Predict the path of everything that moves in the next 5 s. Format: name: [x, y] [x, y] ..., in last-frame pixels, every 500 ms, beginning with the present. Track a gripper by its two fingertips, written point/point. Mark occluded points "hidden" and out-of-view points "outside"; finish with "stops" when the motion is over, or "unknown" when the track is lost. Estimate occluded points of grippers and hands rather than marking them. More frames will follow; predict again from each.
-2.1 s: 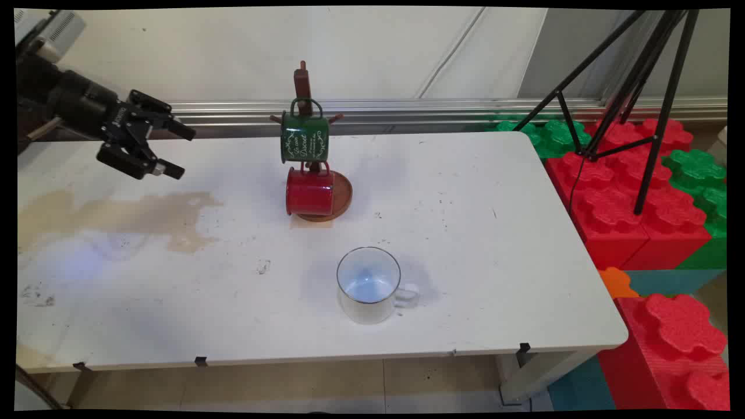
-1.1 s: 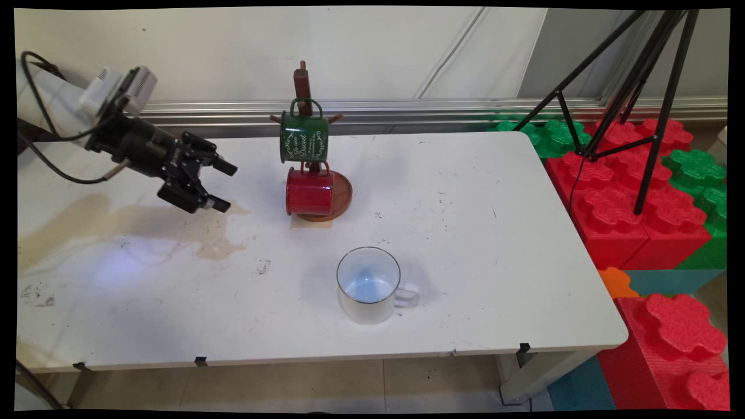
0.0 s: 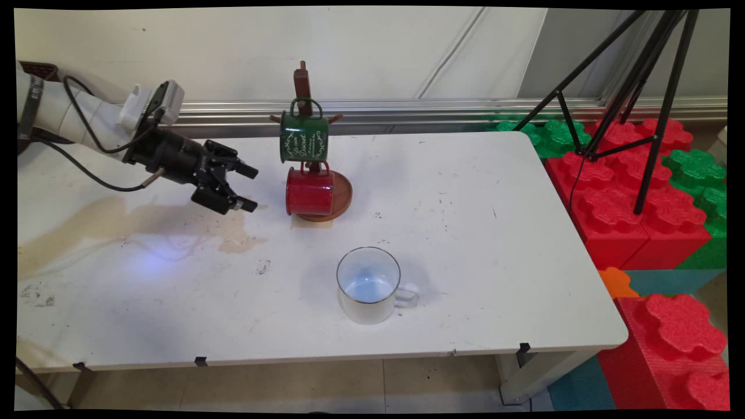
black two-finger gripper: [255, 207]/[256, 173] [270, 207]/[268, 176] [280, 212]/[276, 184] [289, 208]/[283, 183] [296, 206]/[289, 183] [302, 204]/[295, 184] [303, 207]/[296, 187] [306, 205]/[301, 192] [308, 204]/[304, 195] stops

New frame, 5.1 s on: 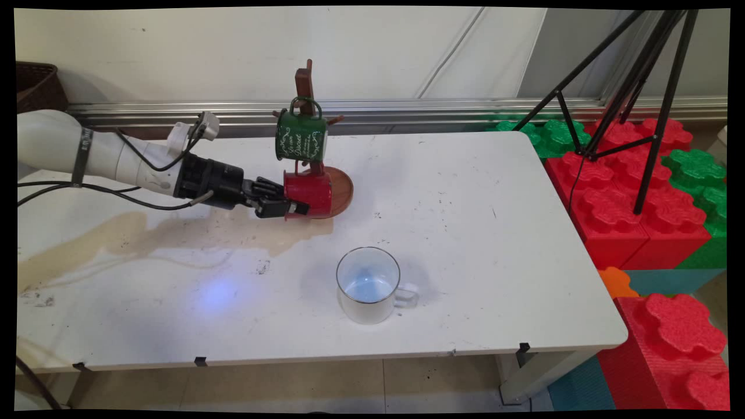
red mug: [307, 193] [304, 203] [294, 213] [276, 215] [249, 210] [221, 204] [201, 202] [191, 205] [187, 208] [186, 210] [185, 218]
black two-finger gripper: [309, 210]/[305, 201] [303, 219]/[301, 211] [291, 229]/[291, 219] [271, 231]/[272, 221] [241, 226]/[243, 217] [211, 221]/[213, 213] [190, 220]/[193, 212] [177, 224]/[181, 216] [172, 227]/[176, 219] [170, 229]/[175, 221] [168, 235]/[172, 218]

